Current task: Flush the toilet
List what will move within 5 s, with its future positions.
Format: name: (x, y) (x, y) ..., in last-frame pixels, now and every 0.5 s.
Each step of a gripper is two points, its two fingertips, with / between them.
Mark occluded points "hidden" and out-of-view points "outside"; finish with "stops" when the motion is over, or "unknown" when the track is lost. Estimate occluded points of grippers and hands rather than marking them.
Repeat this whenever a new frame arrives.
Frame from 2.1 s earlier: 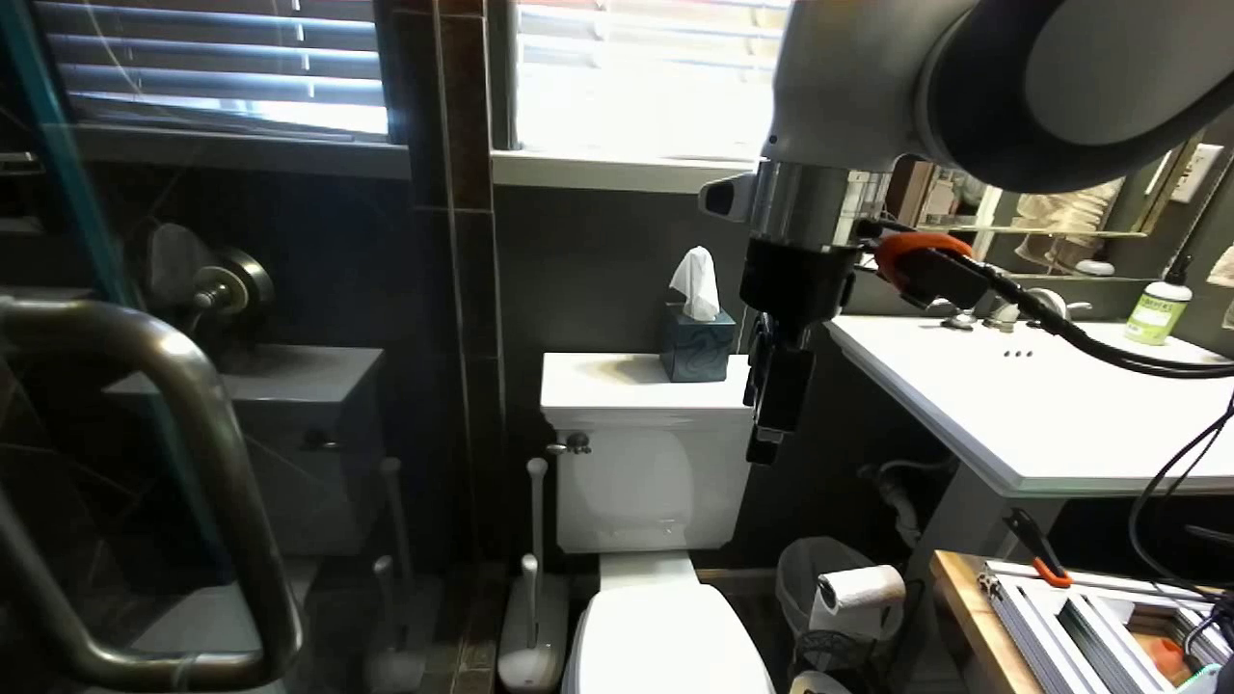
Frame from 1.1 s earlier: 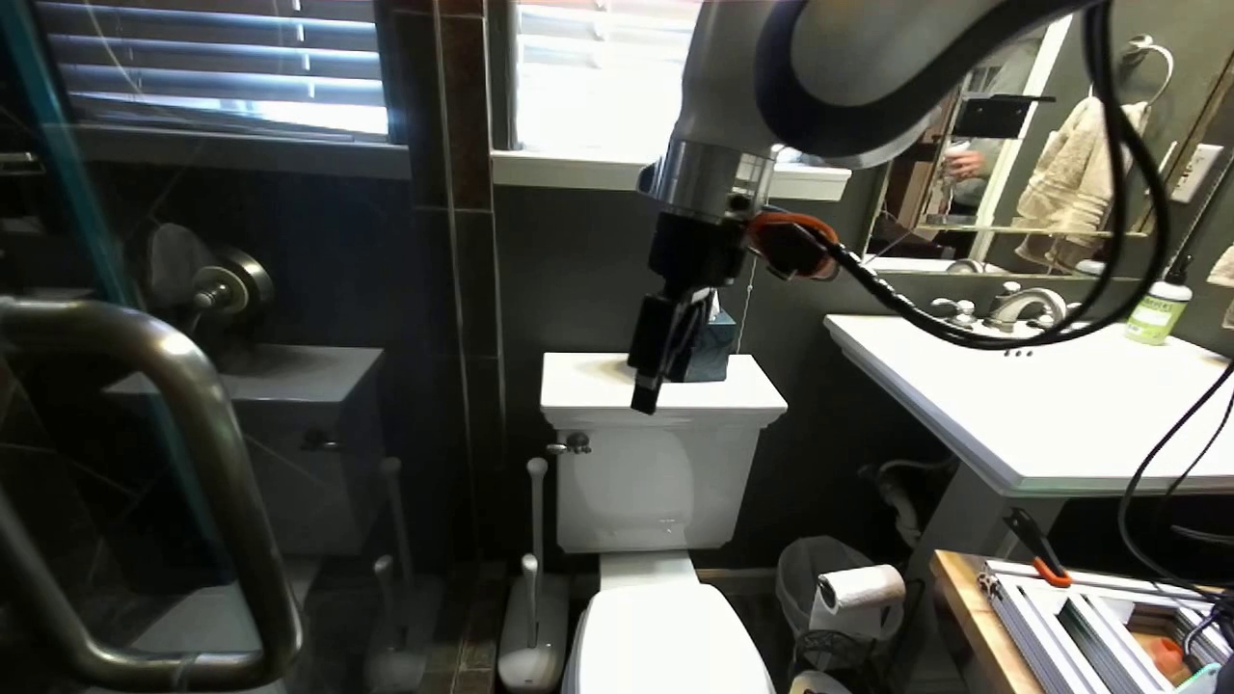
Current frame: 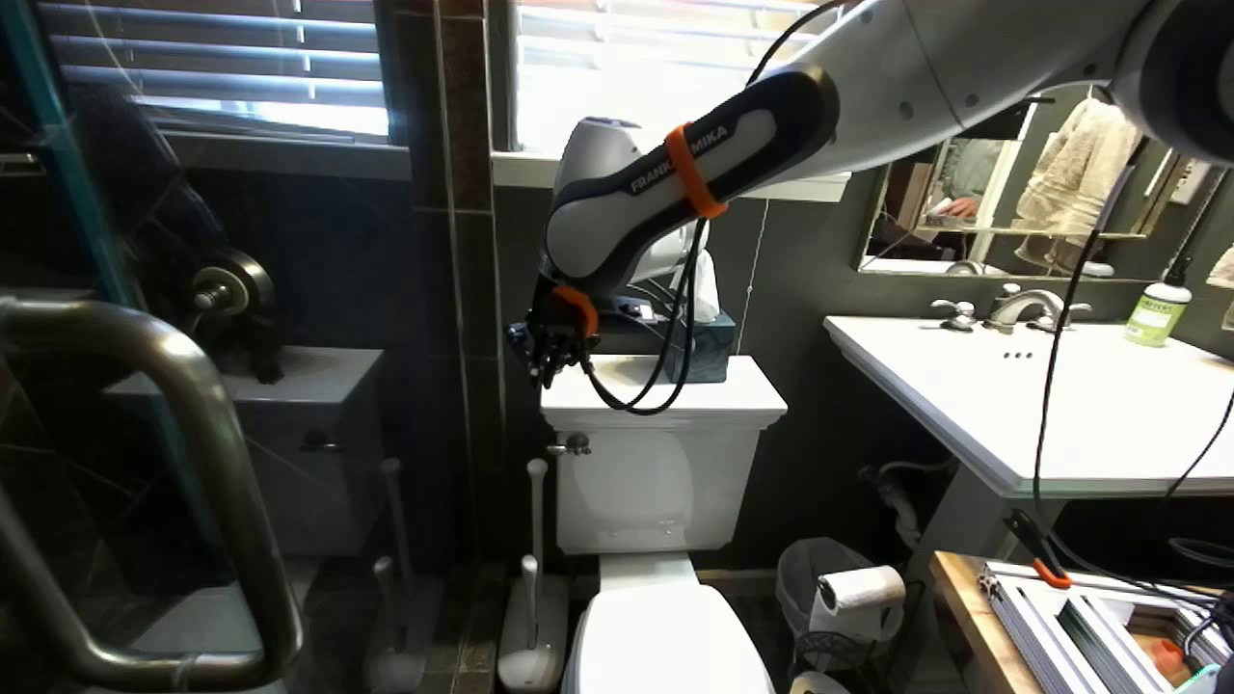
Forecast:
gripper: (547, 381)/(537, 381) (546, 388)/(546, 388) (543, 393)/(542, 393) (542, 423)/(541, 423) (557, 426)/(557, 426) (565, 432)/(564, 432) (567, 437)/(566, 437) (562, 443)/(562, 443) stops

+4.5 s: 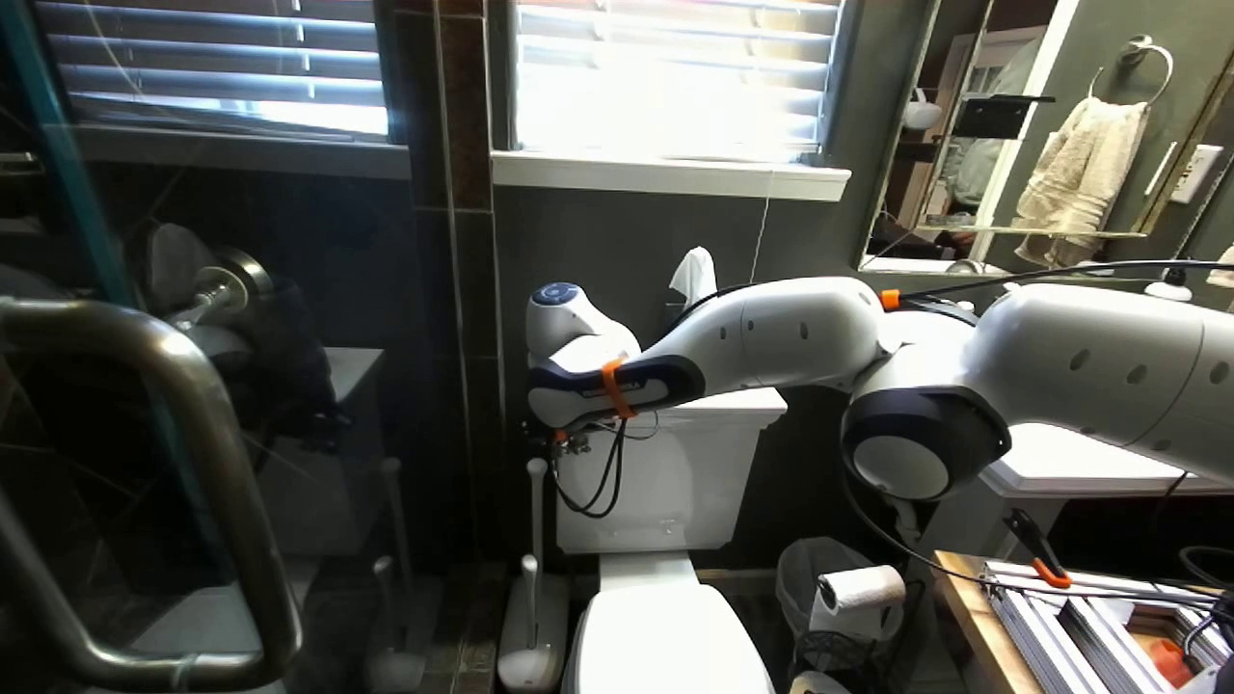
gripper: (559, 449)/(558, 449) (560, 450)/(560, 450) (560, 449)/(559, 449) (555, 448)/(554, 448) (558, 454)/(558, 454) (560, 457)/(560, 457) (560, 457)/(560, 457) (559, 458)/(558, 458) (537, 463)/(536, 463) (538, 491)/(538, 492) (562, 510)/(556, 514)

